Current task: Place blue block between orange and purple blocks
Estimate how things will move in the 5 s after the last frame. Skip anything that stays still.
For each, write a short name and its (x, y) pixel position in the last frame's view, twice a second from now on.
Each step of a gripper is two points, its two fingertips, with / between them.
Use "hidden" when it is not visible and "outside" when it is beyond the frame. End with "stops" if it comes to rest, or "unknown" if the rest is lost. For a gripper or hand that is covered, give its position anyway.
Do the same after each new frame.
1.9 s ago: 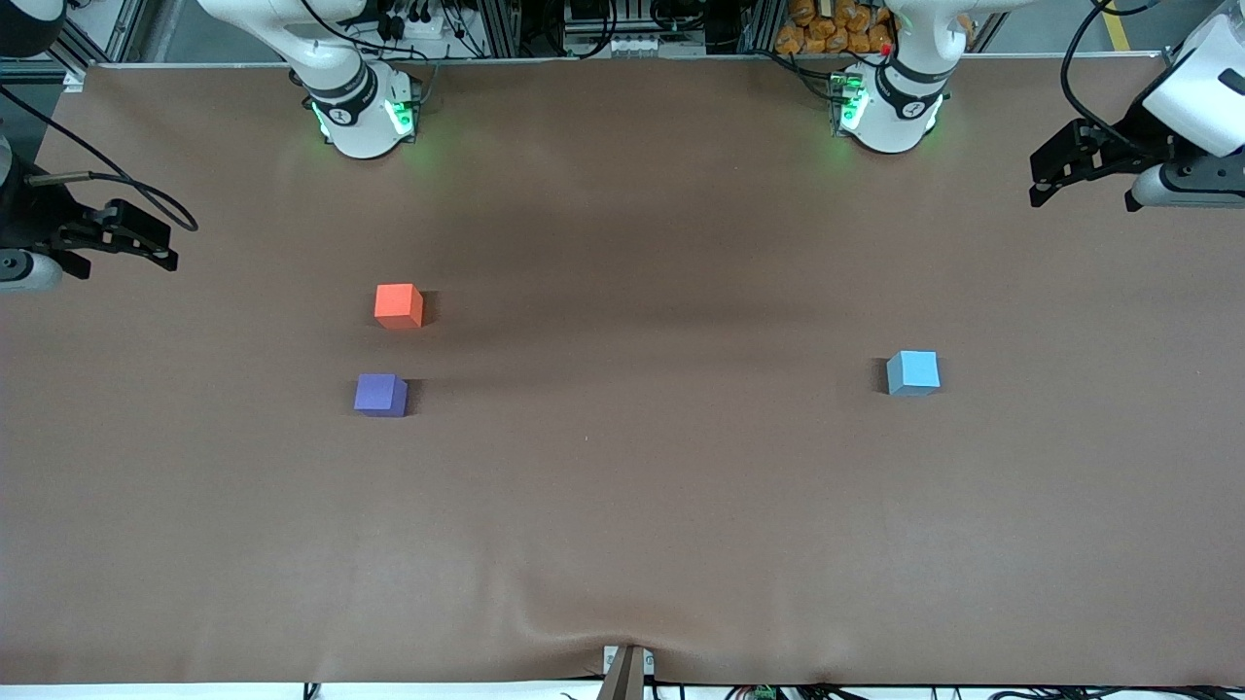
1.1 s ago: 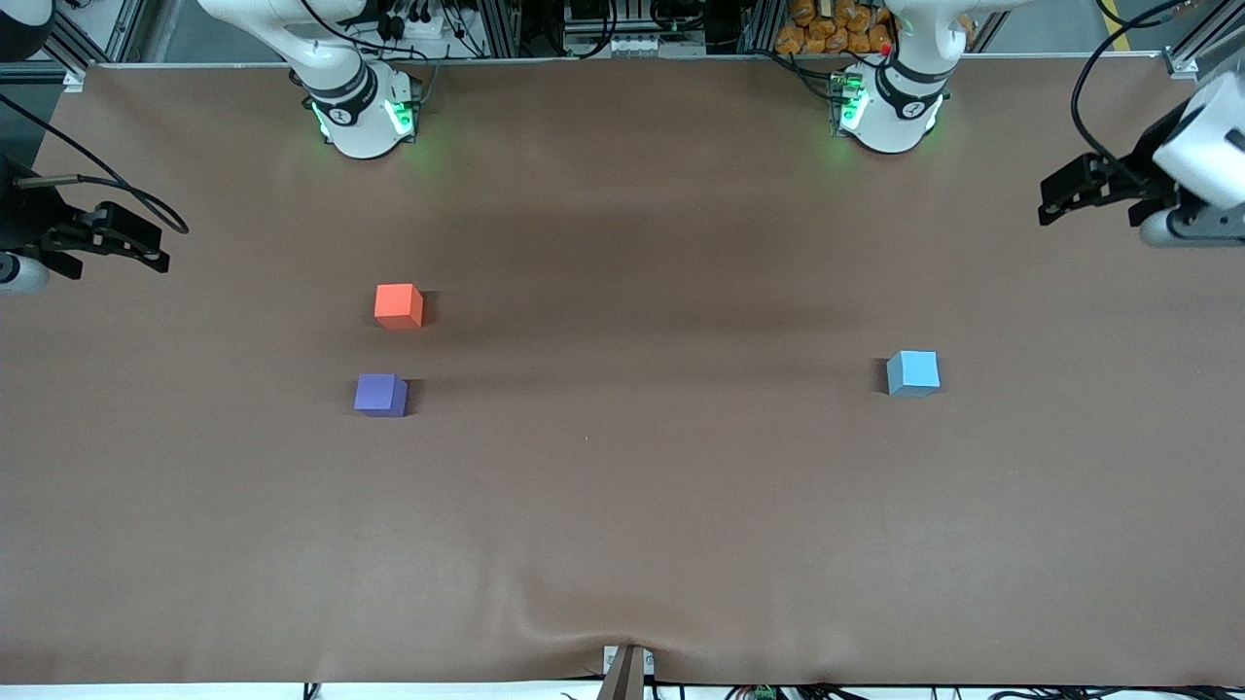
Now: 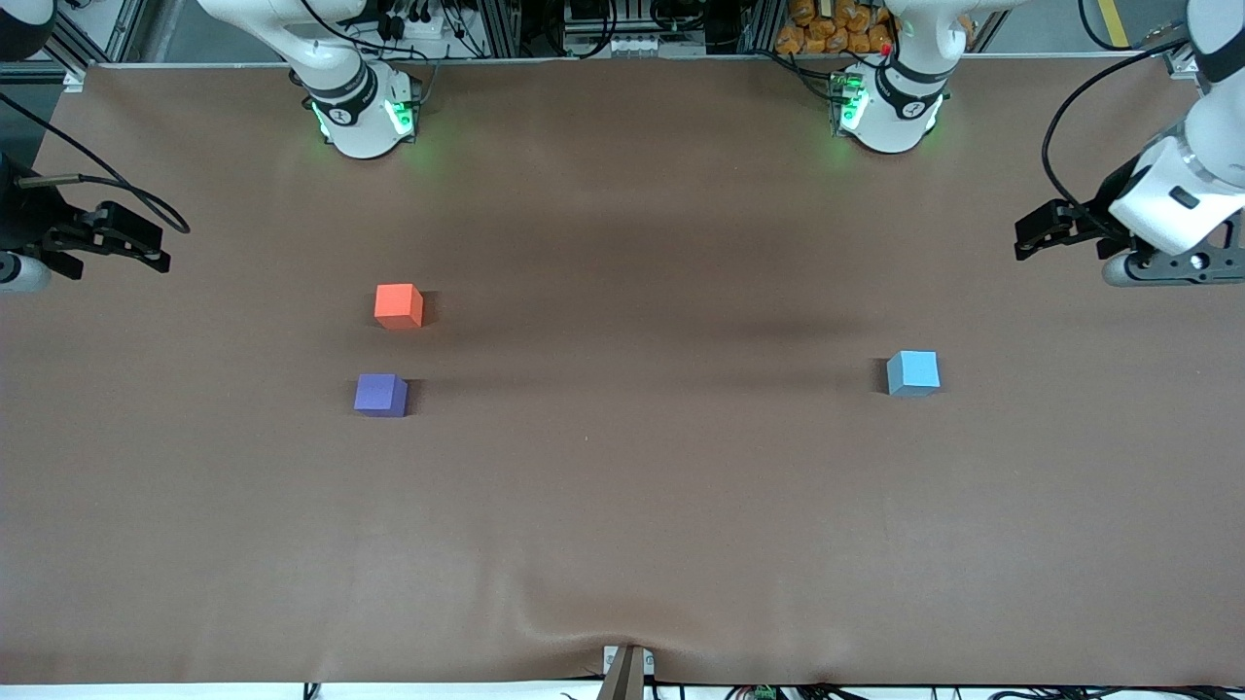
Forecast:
robot's left gripper: (1019, 254)/(1094, 252) (997, 263)/(1068, 261) (980, 276)/(1047, 274) (975, 276)/(1040, 274) (969, 284)/(1030, 280) (940, 288)/(998, 286) (920, 315)/(975, 313) (903, 343)/(954, 341) (887, 355)/(936, 354) (882, 363)/(929, 361) (887, 368)/(934, 366)

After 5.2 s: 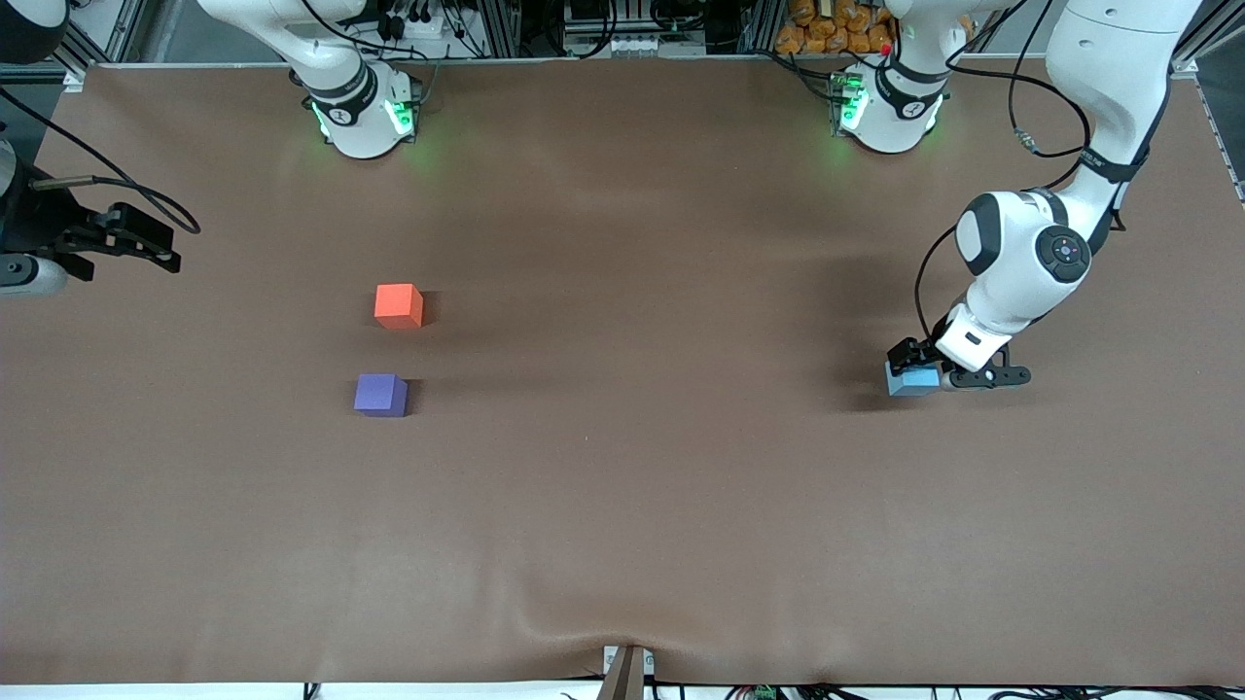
light blue block: (912, 371) (914, 373) (913, 376) (810, 369) (677, 351) (547, 312) (521, 324) (521, 334) stops
robot's left gripper: (894, 373)/(941, 370) (901, 374)/(929, 373) (900, 374)/(927, 374) (864, 371)/(895, 377) (668, 333)/(697, 351) (523, 292)/(550, 306) (505, 308)/(538, 325) (547, 294)/(605, 312) (811, 334)/(889, 329) (1001, 312)/(1084, 308) (1036, 273)/(1119, 273)
robot's right gripper: (96, 272)/(175, 265) (99, 274)/(178, 267) (100, 275)/(179, 267) (104, 278)/(182, 270) (106, 278)/(184, 269) (109, 279)/(187, 270) (124, 289)/(200, 280) (142, 296)/(217, 286) (251, 297)/(318, 299) (382, 306)/(442, 315) (442, 326)/(495, 337)

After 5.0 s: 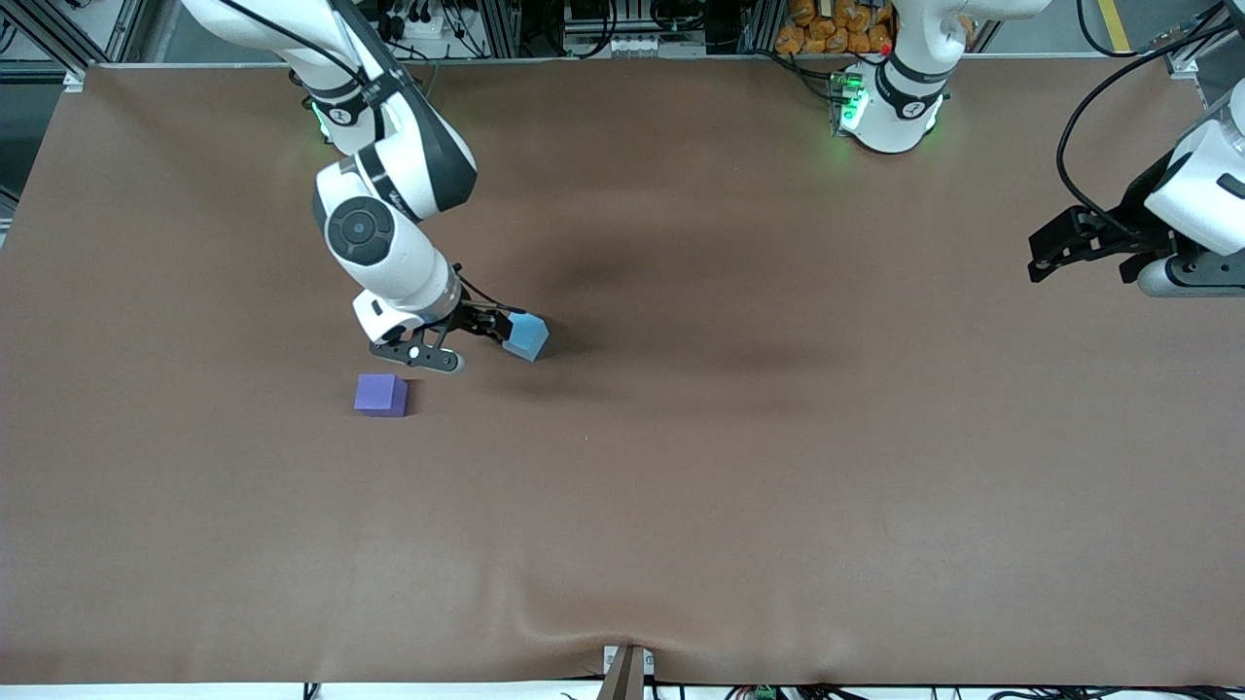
light blue block: (521, 334) (521, 334) (521, 334) (523, 336) (494, 340) (418, 342) (370, 346) (368, 349) (374, 348) (380, 348) (388, 348)
robot's right gripper: (445, 327)/(497, 338) (484, 320)/(531, 337) (494, 322)/(538, 341) (506, 330)/(539, 344) (496, 326)/(525, 338) (379, 343)/(413, 345) (348, 347)/(379, 349) (351, 351)/(380, 352) (355, 346)/(383, 348) (360, 345)/(388, 347) (370, 346)/(397, 348)

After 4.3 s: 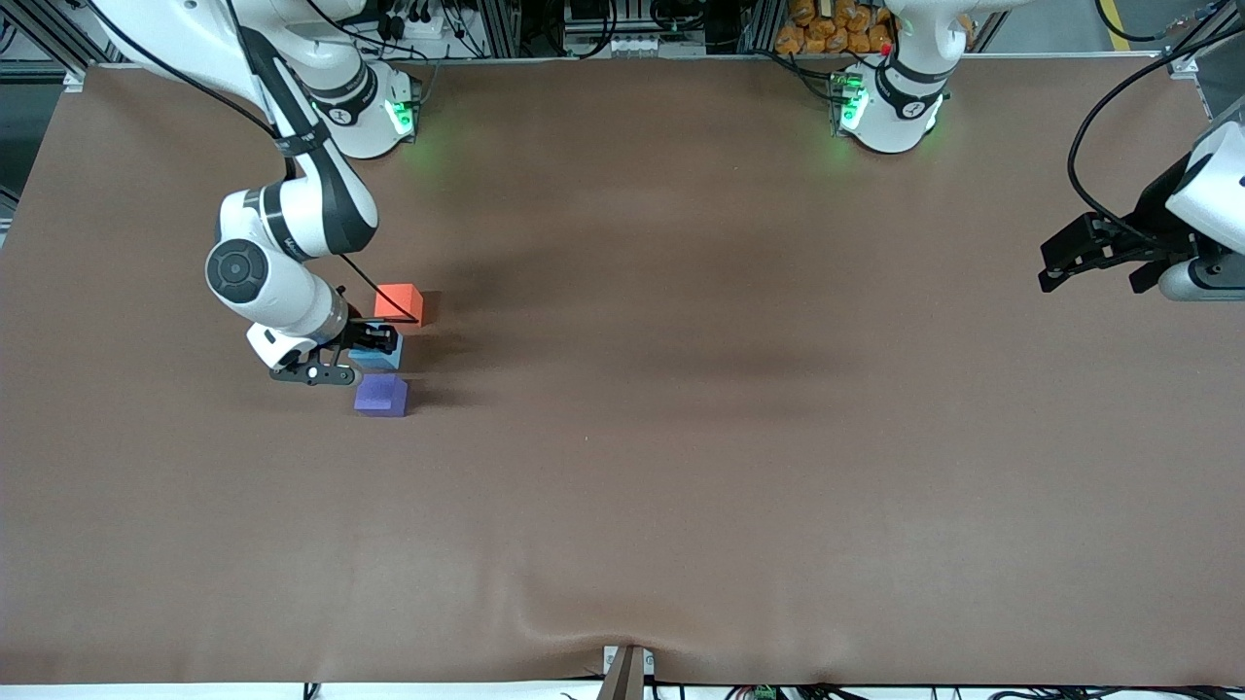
robot's left gripper: (1046, 285)/(1129, 285) (1050, 285)/(1135, 287) (1067, 286)/(1151, 288) (1067, 287)/(1152, 289) (1067, 287)/(1152, 289) (1068, 287)/(1153, 290) (1067, 287)/(1151, 290) (1058, 275)/(1141, 278) (1054, 261)/(1137, 265) (1057, 243)/(1141, 247) (1052, 199)/(1139, 202)
robot's right gripper: (358, 346)/(386, 348) (366, 346)/(394, 348) (375, 348)/(402, 350) (376, 347)/(404, 350) (361, 345)/(410, 351) (298, 325)/(361, 333) (169, 316)/(247, 318) (120, 278)/(203, 276) (122, 270)/(206, 264) (100, 258)/(189, 251) (103, 263)/(191, 256)

